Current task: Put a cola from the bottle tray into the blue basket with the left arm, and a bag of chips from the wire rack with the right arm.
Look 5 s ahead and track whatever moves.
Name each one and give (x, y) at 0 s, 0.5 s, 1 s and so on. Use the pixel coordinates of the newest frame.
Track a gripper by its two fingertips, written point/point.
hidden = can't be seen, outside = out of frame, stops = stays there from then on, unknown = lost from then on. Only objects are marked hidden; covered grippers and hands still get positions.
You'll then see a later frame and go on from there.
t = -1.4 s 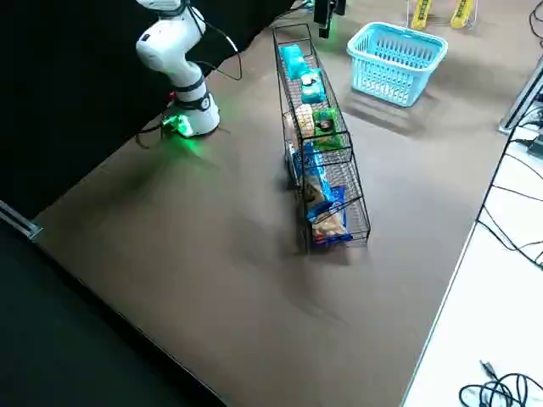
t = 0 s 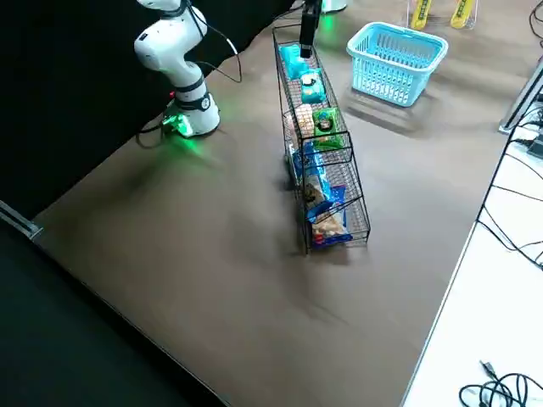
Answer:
small teal chip bag: (312, 86) (313, 87) (313, 87) (313, 87) (314, 86) (315, 85) (316, 84) (320, 77) (332, 57) (343, 37) (364, 39)
left gripper: (305, 58)/(303, 43) (307, 68)/(304, 54) (309, 79)/(306, 65) (311, 86)/(308, 73) (312, 86)/(309, 74) (313, 84)/(310, 75) (314, 80)/(312, 73) (319, 71)/(317, 65) (332, 49)/(330, 44) (344, 28)/(342, 23) (366, 32)/(364, 27)

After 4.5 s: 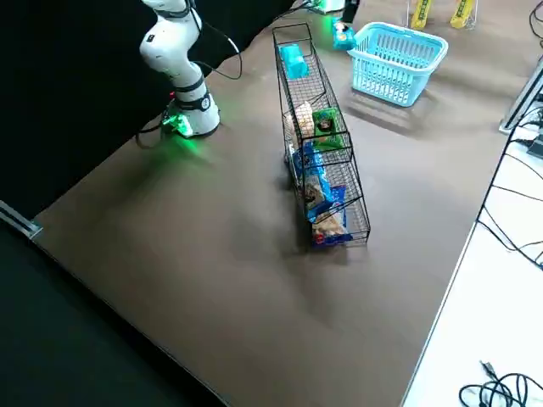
small teal chip bag: (344, 36) (366, 39) (388, 43) (396, 63) (395, 78) stops
red cola bottle: hidden hidden hidden hidden hidden (410, 12) (389, 27) (378, 42) (374, 56) (384, 68) (389, 75)
left gripper: (345, 26)/(343, 22) (368, 32)/(365, 28) (390, 38)/(387, 33) (404, 39)/(400, 31) (400, 38)/(396, 27) (383, 35)/(381, 24) (356, 30)/(353, 18) (343, 30)/(340, 17) (340, 32)/(338, 19) (343, 30)/(341, 18) (345, 29)/(342, 17)
right gripper: outside outside outside outside outside outside (384, 13)/(388, 9) (382, 19)/(388, 13) (380, 29)/(388, 20) outside outside

